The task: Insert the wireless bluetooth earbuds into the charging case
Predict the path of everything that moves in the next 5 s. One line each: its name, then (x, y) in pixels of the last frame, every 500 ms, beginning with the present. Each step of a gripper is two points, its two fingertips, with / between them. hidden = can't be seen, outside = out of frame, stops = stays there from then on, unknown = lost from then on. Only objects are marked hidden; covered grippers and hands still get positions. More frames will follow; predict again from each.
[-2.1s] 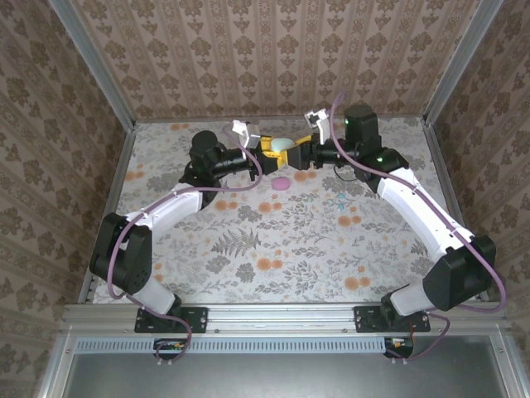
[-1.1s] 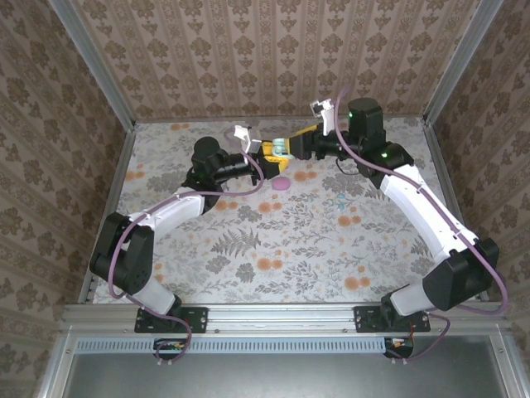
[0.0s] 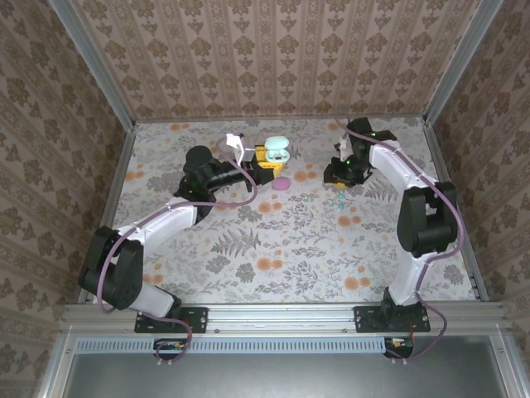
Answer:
mint green charging case: (277, 150) (275, 148) (273, 148) (273, 148) (273, 148) (273, 148) (273, 148) (273, 148) (266, 145) (261, 143) (260, 144)
mint green earbud: (330, 201) (330, 201) (330, 201) (330, 201) (330, 201) (330, 201) (330, 201) (330, 202) (313, 177) (299, 160) (290, 152)
robot's left gripper: (278, 155)/(282, 164) (276, 153)/(279, 162) (274, 152)/(278, 162) (274, 152)/(278, 162) (274, 152)/(278, 162) (274, 153)/(278, 163) (274, 153)/(278, 163) (274, 154)/(278, 163) (269, 150)/(273, 159) (255, 145)/(260, 153) (256, 147)/(261, 156)
robot's right gripper: (326, 182)/(334, 184) (327, 196)/(335, 195) (322, 197)/(329, 193) (324, 200)/(330, 196) (325, 200)/(331, 197) (326, 203)/(332, 200) (328, 202)/(333, 200) (328, 202)/(332, 200) (311, 168)/(314, 170) (298, 155)/(298, 158) (291, 143)/(292, 145)

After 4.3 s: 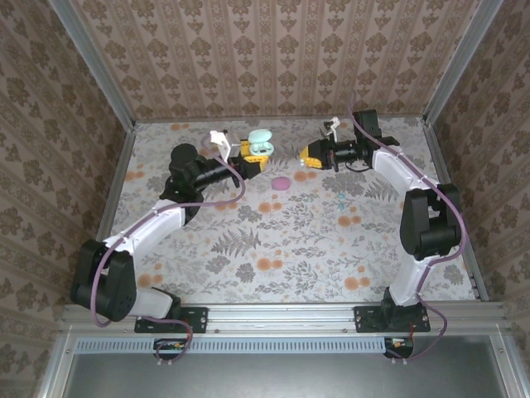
mint green earbud: (302, 163) (294, 155) (285, 148) (277, 140) (275, 138) (272, 143) (270, 147) stops
robot's right gripper: (300, 157)/(302, 159) (295, 152)/(296, 155) (281, 135)/(282, 136) (275, 134)/(276, 136) (273, 130)/(274, 133) (272, 137)/(273, 138) (269, 145)/(270, 145) (267, 145)/(269, 145) (268, 147)/(271, 146) (269, 146)/(273, 145) (270, 144)/(275, 144)

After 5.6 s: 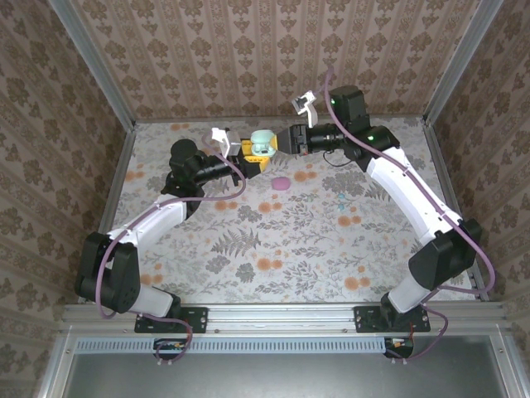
robot's right gripper: (271, 143)/(277, 142) (273, 142)/(277, 142) (271, 141)/(275, 141) (296, 136)/(302, 136) (314, 186)/(322, 188) (311, 198)/(318, 199) (310, 201)/(316, 201) (305, 194)/(312, 195) (296, 192)/(304, 192) (290, 205)/(297, 203) (292, 213)/(298, 211)

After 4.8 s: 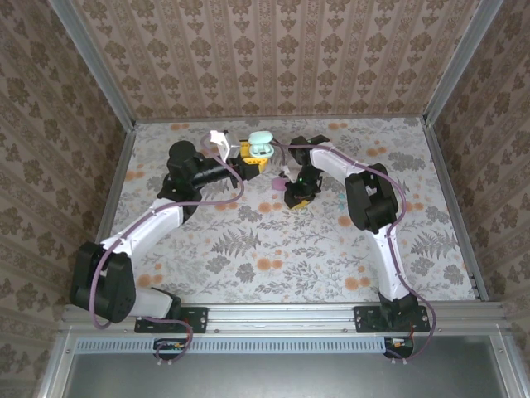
mint green charging case: (261, 144) (261, 144) (261, 144) (261, 144) (261, 144) (261, 144) (259, 144) (256, 143) (253, 143) stops
mint green earbud: hidden hidden (304, 204) (303, 206) (299, 208) (295, 210) stops
robot's left gripper: (262, 149)/(266, 159) (262, 149)/(266, 158) (262, 149)/(266, 158) (262, 149)/(266, 159) (262, 149)/(266, 159) (262, 149)/(266, 159) (261, 149)/(265, 158) (257, 148)/(261, 158) (254, 148)/(259, 157) stops
robot's right gripper: (291, 209)/(297, 207) (293, 209)/(300, 207) (309, 202)/(315, 203) (304, 209)/(311, 211) (300, 211)/(306, 213) (296, 211)/(302, 213) (292, 208)/(300, 210) (289, 208)/(298, 210) (286, 207)/(294, 209) (289, 210)/(295, 210) (289, 211)/(296, 211)

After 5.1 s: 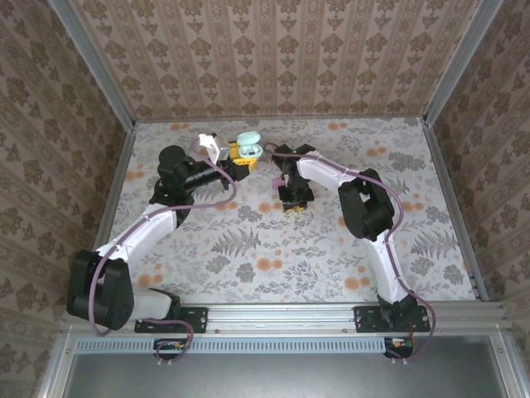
mint green charging case: (249, 145) (251, 145) (253, 145) (255, 145) (260, 146) stops
mint green earbud: (293, 211) (289, 192) (285, 174) (279, 158) (265, 154) (257, 153) stops
robot's left gripper: (251, 149)/(255, 159) (250, 150)/(255, 159) (252, 150)/(257, 159) (258, 149)/(263, 158) stops
robot's right gripper: (290, 211)/(296, 211) (290, 206)/(295, 206) (281, 155)/(282, 158) (278, 150)/(278, 152) (262, 147)/(264, 147) (254, 148)/(257, 148) (254, 147)/(257, 147) (253, 147)/(257, 147) (253, 147)/(258, 147) (254, 145)/(260, 145) (255, 144)/(260, 143)

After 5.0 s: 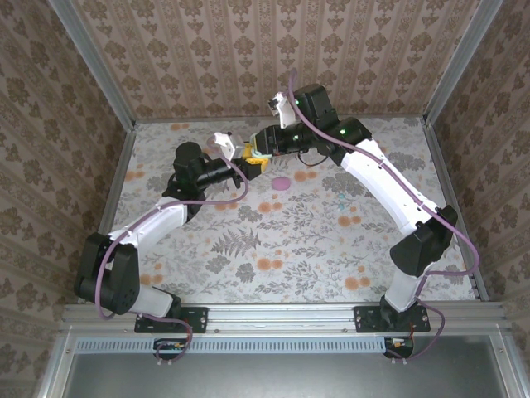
mint green charging case: (261, 146) (260, 145) (260, 145) (260, 144) (260, 144) (259, 143) (269, 152) (269, 150) (268, 149) (273, 149) (284, 151)
mint green earbud: hidden hidden hidden hidden hidden (265, 148) (276, 156) hidden hidden hidden hidden
mint green earbud: (255, 153) (255, 151) (255, 152) (255, 151) (255, 151) (255, 148) (265, 157) hidden hidden hidden hidden
robot's right gripper: (255, 144)/(260, 143) (252, 144)/(256, 144) (251, 144)/(258, 144) (251, 142)/(258, 142) (253, 141)/(261, 142) (267, 140)/(274, 140) (274, 117)/(282, 121) (264, 139)/(273, 143) (266, 143)/(273, 152) (267, 144)/(270, 151) (277, 145)/(279, 149)

